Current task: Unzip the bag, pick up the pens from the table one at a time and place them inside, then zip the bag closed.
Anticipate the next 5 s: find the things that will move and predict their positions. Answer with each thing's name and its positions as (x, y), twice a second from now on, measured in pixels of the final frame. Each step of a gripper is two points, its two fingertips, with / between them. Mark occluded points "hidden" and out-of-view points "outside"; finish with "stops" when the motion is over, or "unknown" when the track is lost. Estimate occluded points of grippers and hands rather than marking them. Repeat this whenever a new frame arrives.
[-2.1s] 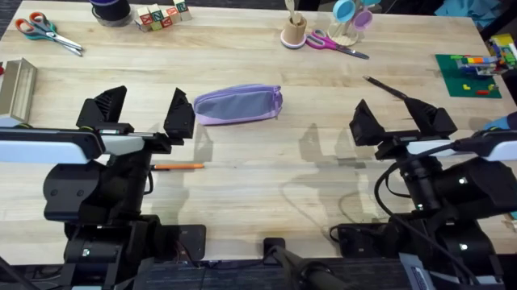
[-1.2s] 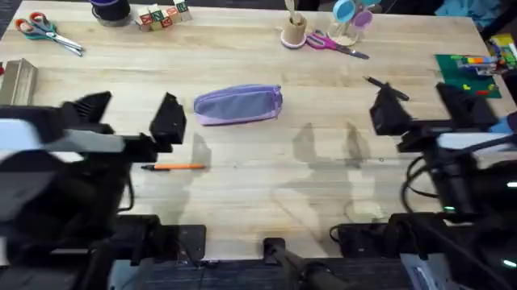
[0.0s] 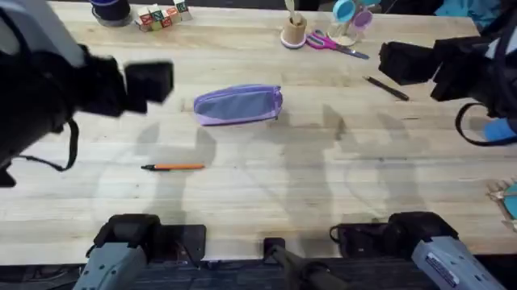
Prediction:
robot's left gripper: (87, 45)/(153, 57) (134, 72)/(177, 115) (139, 69)/(181, 114) (159, 78)/(188, 120) (167, 80)/(187, 117) (182, 75)/(196, 108) (191, 77)/(204, 108) (204, 82)/(214, 112) (208, 93)/(211, 99) stops
robot's right gripper: (388, 46)/(438, 42) (388, 46)/(437, 42) (388, 46)/(438, 42) (388, 46)/(438, 42) (388, 46)/(438, 42) (388, 46)/(438, 42) (388, 46)/(438, 42) (388, 46)/(438, 42) (388, 46)/(438, 42) (381, 46)/(427, 43) (329, 84)/(360, 85)

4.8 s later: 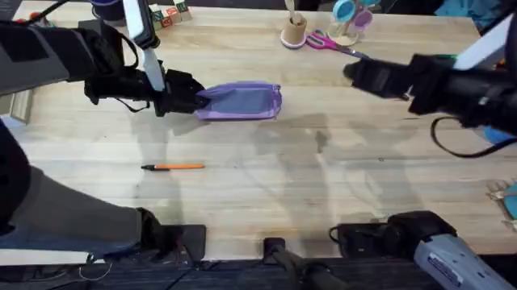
robot's right gripper: (351, 66)/(385, 69) (308, 97)/(339, 95) (301, 104)/(332, 104) (297, 103)/(327, 106) (277, 101)/(306, 104) (257, 101)/(286, 103) (262, 97)/(280, 99) (272, 96)/(279, 96) (275, 95)/(275, 95) (279, 77)/(279, 77) (275, 86)/(275, 86)

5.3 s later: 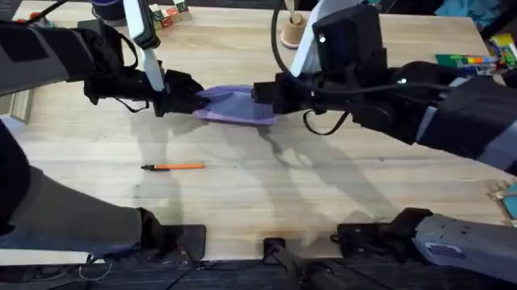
robot's left gripper: (209, 96)/(209, 97) (209, 96)/(209, 96) (209, 96)/(209, 96) (209, 96)/(209, 96) (209, 96)/(209, 96) (209, 96)/(209, 96) (206, 80)/(215, 109) (200, 80)/(211, 113) (189, 84)/(202, 123) stops
robot's right gripper: (259, 92)/(259, 92) (237, 90)/(237, 90) (194, 93)/(195, 93) (195, 95)/(198, 94) (206, 97)/(243, 83) (229, 80)/(269, 66) (232, 79)/(271, 64) (236, 77)/(273, 53) (238, 68)/(269, 29) (232, 58)/(253, 12) (247, 41)/(247, 41)

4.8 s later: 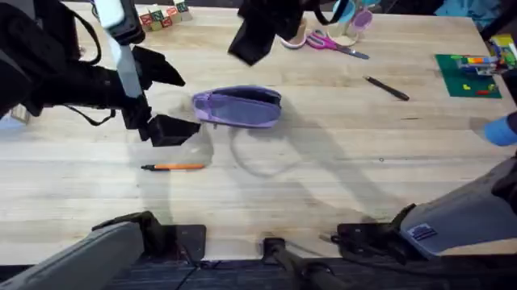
robot's left gripper: (185, 84)/(200, 122) (185, 84)/(200, 121) (185, 83)/(199, 121) (185, 82)/(199, 120) (185, 82)/(199, 120) (185, 81)/(199, 119) (185, 81)/(199, 119) (185, 82)/(199, 119) (185, 81)/(199, 119) (185, 87)/(200, 124) (179, 115)/(187, 163)
robot's right gripper: (238, 50)/(249, 21) (255, 54)/(255, 54) (247, 74)/(247, 74) (237, 98)/(237, 98) (238, 96)/(238, 96) (237, 99)/(237, 99) (237, 106)/(238, 98) (236, 118)/(238, 89) (240, 121)/(243, 91) (258, 105)/(261, 70) (285, 80)/(294, 46)

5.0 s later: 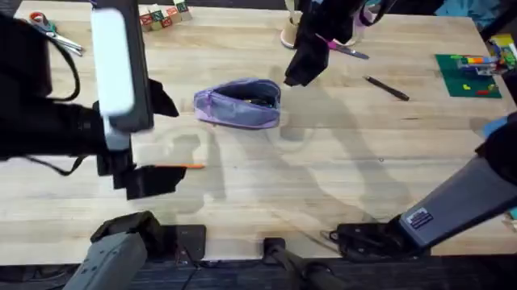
orange pen: (173, 167) (173, 167) (173, 167) (173, 167) (173, 167) (173, 167) (173, 167) (173, 165) (173, 159) (174, 151) (172, 117)
robot's left gripper: (179, 115)/(187, 163) (176, 116)/(180, 166) (181, 107)/(186, 159) (183, 114)/(189, 164) (186, 138)/(197, 174) (183, 147)/(194, 177) (184, 142)/(194, 173) (184, 143)/(192, 173) (190, 158)/(190, 158) (191, 157)/(191, 157) (190, 116)/(190, 116)
robot's right gripper: (285, 80)/(294, 46) (287, 79)/(296, 46) (287, 79)/(296, 46) (287, 79)/(296, 46) (288, 79)/(297, 45) (291, 76)/(301, 43) (291, 75)/(301, 42) (291, 75)/(301, 42) (291, 75)/(301, 42) (301, 69)/(313, 36) (330, 50)/(347, 15)

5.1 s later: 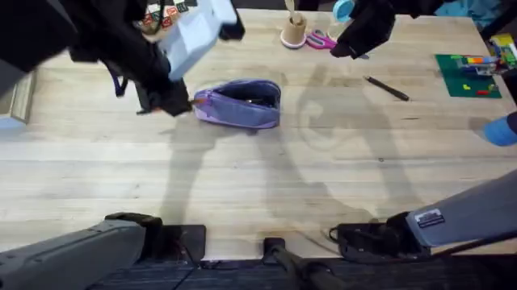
orange pen: (171, 106) (241, 46) (259, 77) (247, 100) (231, 106) hidden hidden hidden hidden hidden hidden
robot's left gripper: (190, 105)/(190, 105) (260, 42)/(260, 42) (282, 75)/(282, 75) (263, 100)/(263, 100) (245, 102)/(246, 104) (242, 81)/(250, 115) (241, 73)/(249, 108) (214, 40)/(231, 80) (206, 46)/(224, 84) (175, 29)/(201, 69) (121, 7)/(162, 49)
robot's right gripper: (333, 50)/(350, 15) (354, 45)/(375, 14) (365, 39)/(389, 5) (365, 39)/(389, 5) (365, 38)/(389, 5) (365, 39)/(389, 5) (365, 40)/(389, 6) (408, 29)/outside (440, 38)/outside (415, 61)/(435, 32) (396, 82)/(408, 61)

